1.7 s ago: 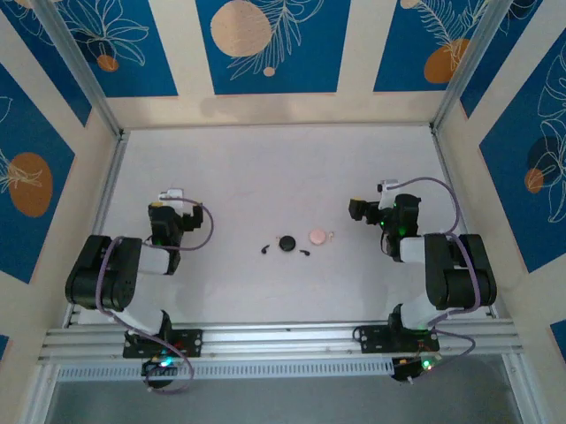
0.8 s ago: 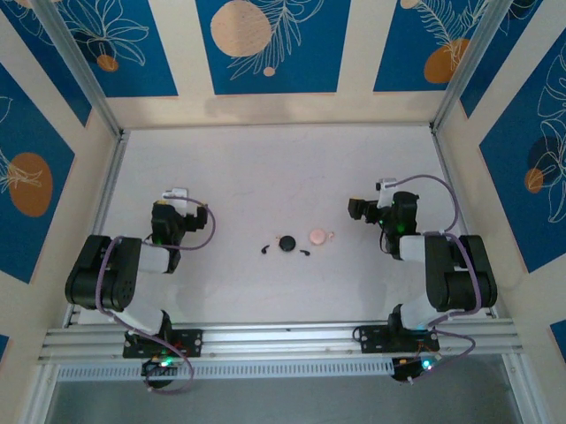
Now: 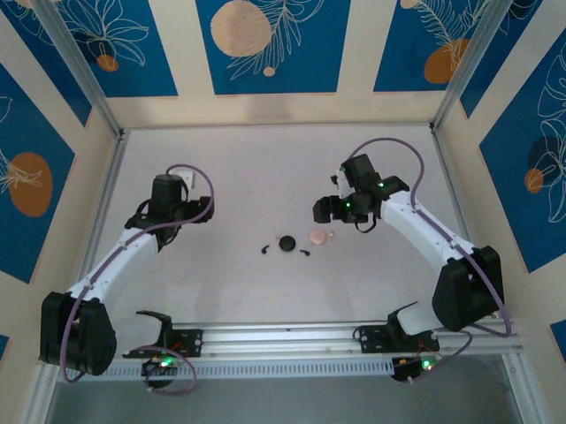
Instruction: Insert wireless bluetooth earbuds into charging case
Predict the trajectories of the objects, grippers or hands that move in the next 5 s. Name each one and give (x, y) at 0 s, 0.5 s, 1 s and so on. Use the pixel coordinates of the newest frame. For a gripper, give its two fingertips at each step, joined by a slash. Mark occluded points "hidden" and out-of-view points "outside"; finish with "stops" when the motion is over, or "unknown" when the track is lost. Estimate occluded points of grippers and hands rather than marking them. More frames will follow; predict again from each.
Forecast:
pink charging case: (317, 237) (317, 237) (317, 237) (318, 237) (318, 237) (315, 231) (311, 223) (308, 216) (303, 215) (299, 215) (295, 214)
robot's left gripper: (182, 200)/(207, 201) (179, 221)/(205, 220) (180, 223)/(205, 221) (180, 223)/(206, 221) (182, 224)/(207, 222) (213, 213)/(233, 218) (251, 213)/(267, 226) (273, 219)/(284, 234) (287, 216)/(297, 230) (290, 213)/(300, 225) (291, 212)/(300, 222)
robot's right gripper: (324, 212)/(350, 212) (315, 227)/(336, 226) (314, 232)/(333, 228) (313, 236)/(331, 231) (317, 235)/(329, 231) (313, 224)/(326, 224) (310, 217)/(320, 221) (308, 207)/(316, 211) (303, 209)/(311, 213) (300, 208)/(307, 213) (297, 207)/(304, 211)

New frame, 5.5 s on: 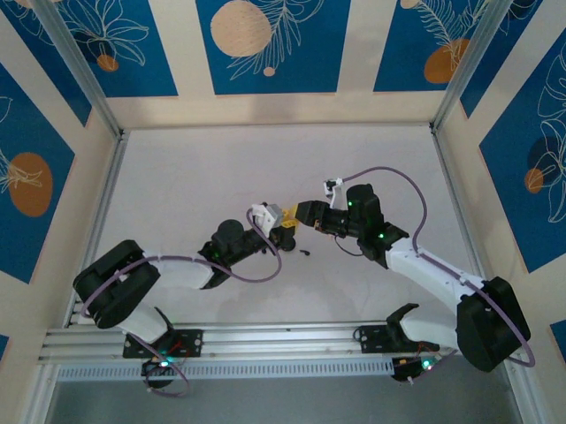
pink charging case: (294, 213) (292, 210) (293, 220) (297, 230) (298, 232) (298, 232) (299, 232) (296, 235) (292, 238) stops
robot's left gripper: (294, 215)/(298, 219) (290, 212)/(293, 215) (291, 222)/(293, 227) (294, 230)/(295, 235) (295, 231)/(295, 236) (295, 233)/(296, 238) (296, 232)/(296, 237) (288, 224)/(291, 241) (283, 232)/(285, 248) (286, 234)/(288, 248) (288, 234)/(289, 245)
robot's right gripper: (297, 205)/(305, 209) (298, 203)/(311, 206) (307, 211)/(320, 197) (308, 225)/(311, 209) (304, 230)/(304, 218) (303, 231)/(303, 222) (303, 231)/(302, 223) (305, 231)/(304, 227) (300, 236)/(300, 231) (297, 236)/(297, 231) (295, 233)/(294, 228)

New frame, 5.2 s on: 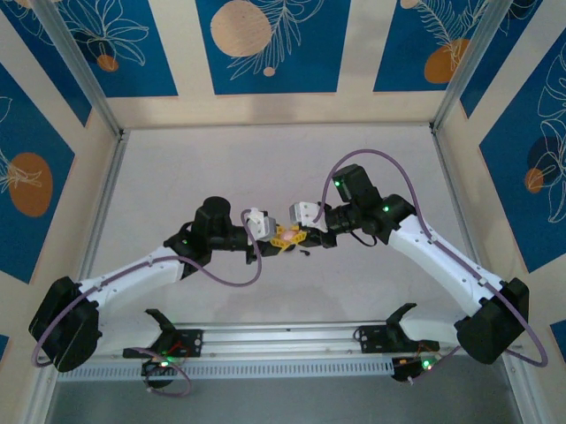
pink charging case: (289, 235) (289, 233) (288, 232) (284, 233) (282, 232) (281, 231) (280, 231) (278, 232) (277, 232) (281, 233) (287, 229)
pink earbud: hidden hidden hidden (332, 236) (332, 236) (332, 236) (332, 236) (332, 236) (332, 236) (330, 231) (325, 223)
robot's left gripper: (288, 236)/(288, 241) (287, 235)/(288, 240) (287, 236)/(288, 240) (280, 239)/(282, 243) (280, 234)/(282, 238) (279, 234)/(281, 238) (278, 234)/(279, 238) (276, 235)/(278, 239) (275, 235)/(277, 239) (276, 238)/(277, 242) (285, 234)/(287, 237)
robot's right gripper: (294, 233)/(294, 228) (295, 231)/(296, 219) (299, 220)/(301, 209) (317, 205)/(324, 197) (334, 214)/(342, 214) (337, 223)/(345, 224) (335, 229)/(343, 230) (333, 232)/(341, 232) (335, 233)/(340, 233) (336, 232)/(339, 232) (333, 215)/(336, 216)

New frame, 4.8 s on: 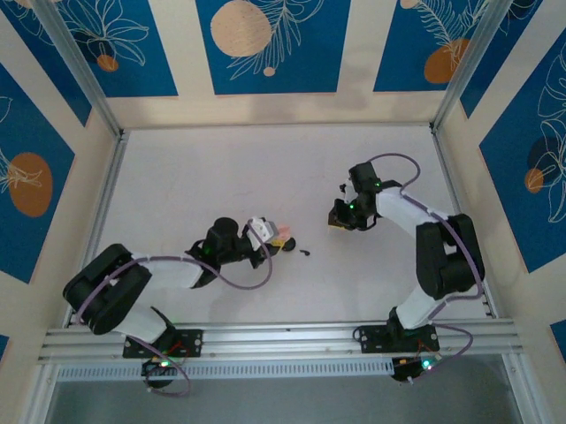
pink charging case: (283, 233) (290, 225) (294, 219) (295, 217) stops
pink earbud: (329, 229) (321, 219) (313, 211) (308, 212) (303, 213) stops
robot's left gripper: (281, 237)/(283, 241) (291, 227)/(293, 231) (295, 223)/(297, 227) (297, 221)/(299, 224) stops
robot's right gripper: (336, 222)/(339, 223) (329, 205)/(332, 206) (320, 201)/(323, 201) (310, 206)/(313, 206) (307, 205)/(309, 205) (307, 204)/(310, 204) (305, 206)/(310, 204) (310, 201)/(317, 199) (311, 201)/(316, 200) (309, 204)/(311, 204) (306, 208)/(307, 208)

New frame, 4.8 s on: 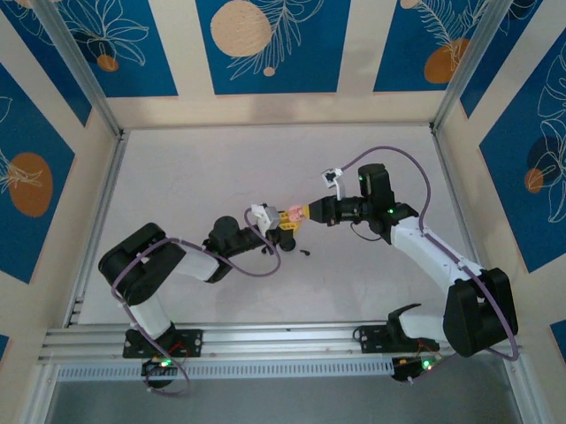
pink charging case: (296, 214) (296, 214) (295, 216) (293, 217) (293, 219) (292, 220) (291, 222) (286, 222) (279, 220) (260, 217) (241, 214)
pink earbud: (300, 214) (299, 214) (299, 215) (297, 217) (296, 218) (295, 219) (295, 221) (290, 221) (282, 219) (263, 216) (244, 213)
robot's left gripper: (297, 218)/(299, 222) (297, 218)/(298, 222) (296, 220)/(298, 224) (295, 222)/(297, 225) (294, 223)/(296, 227) (293, 225)/(295, 229) (292, 225)/(294, 229) (290, 226)/(292, 230) (279, 223)/(281, 227) (243, 213)/(246, 215) (224, 214)/(228, 216)
robot's right gripper: (306, 206)/(307, 206) (306, 206)/(309, 205) (304, 200)/(313, 198) (304, 207)/(313, 206) (304, 209)/(312, 208) (303, 213)/(310, 212) (303, 214)/(310, 214) (300, 215)/(309, 214) (299, 199)/(308, 198) (284, 217)/(293, 218) (272, 244)/(281, 245)

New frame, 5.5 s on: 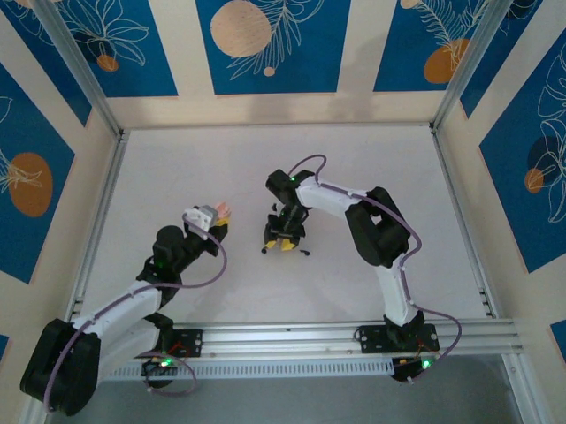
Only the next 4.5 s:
pink charging case: (222, 211) (222, 211) (222, 211) (224, 212) (230, 212) (252, 214) (274, 215) (290, 216) (296, 214) (297, 214)
pink earbud: (225, 210) (225, 210) (225, 210) (227, 211) (233, 211) (255, 213) (277, 215) (293, 215) (298, 213) (300, 213)
pink earbud: (278, 238) (278, 240) (279, 241) (279, 241) (287, 244) hidden hidden hidden (303, 215) (302, 215)
black charging case: (291, 240) (297, 234) (302, 229) (302, 229) hidden hidden hidden (302, 229) stops
robot's left gripper: (221, 215)/(225, 217) (221, 215)/(225, 218) (221, 215)/(225, 217) (222, 216)/(225, 219) (230, 217)/(233, 219) (262, 222)/(265, 225) (281, 220)/(283, 223) (291, 221)/(293, 224) (296, 219)/(299, 222) (300, 218)/(302, 221)
robot's right gripper: (274, 244)/(287, 245) (276, 233)/(287, 233) (276, 236)/(285, 236) (280, 236)/(284, 235) (288, 235)/(292, 234) (303, 220)/(307, 220) (314, 209)/(318, 209) (314, 204)/(317, 204) (307, 203)/(310, 203) (306, 202)/(309, 201)

